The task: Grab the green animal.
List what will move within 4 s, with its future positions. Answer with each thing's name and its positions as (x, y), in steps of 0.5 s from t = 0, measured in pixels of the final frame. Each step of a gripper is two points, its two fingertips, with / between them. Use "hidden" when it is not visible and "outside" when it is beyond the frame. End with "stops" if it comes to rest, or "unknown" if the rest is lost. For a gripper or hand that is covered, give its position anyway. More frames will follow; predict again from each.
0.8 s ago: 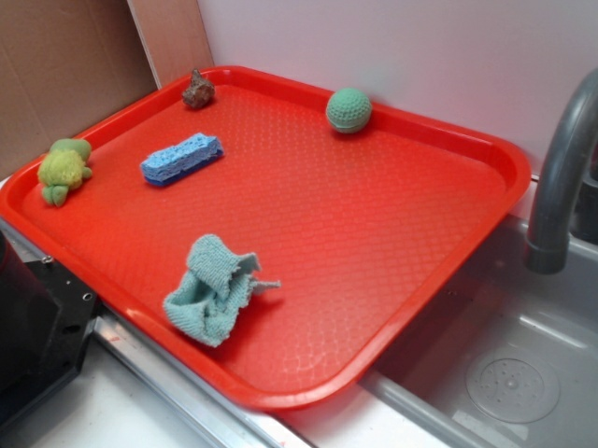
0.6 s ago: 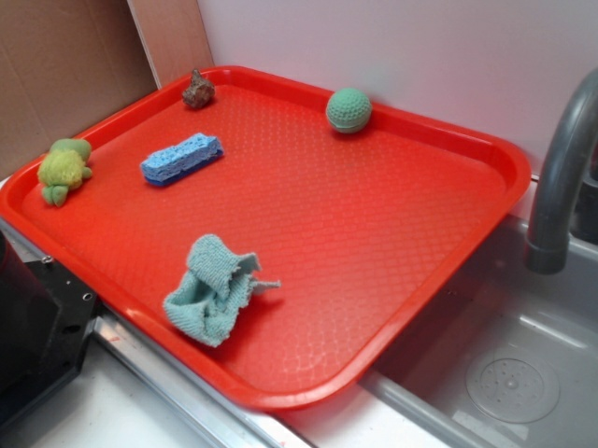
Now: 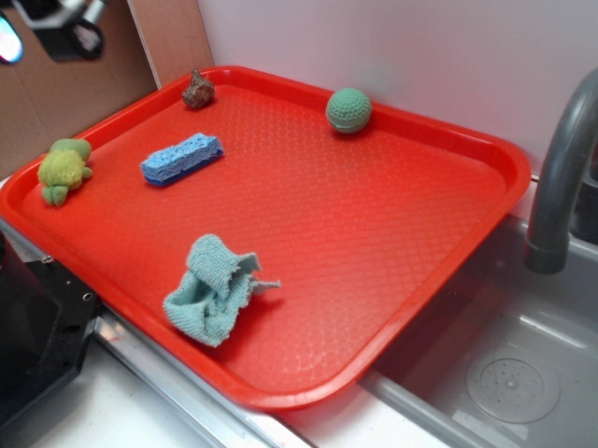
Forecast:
green plush turtle: (64, 171) (64, 171) (64, 171) (64, 170) (72, 172) (103, 149) (120, 126) (125, 102) (138, 58)
robot's right gripper: (16, 49)/(79, 46) (4, 104)/(75, 87) (4, 148)/(72, 133) (42, 160)/(100, 152) (60, 166)/(102, 161) (96, 139)/(138, 138) (125, 106)/(164, 112) (146, 88)/(181, 99) (156, 29)/(192, 35)

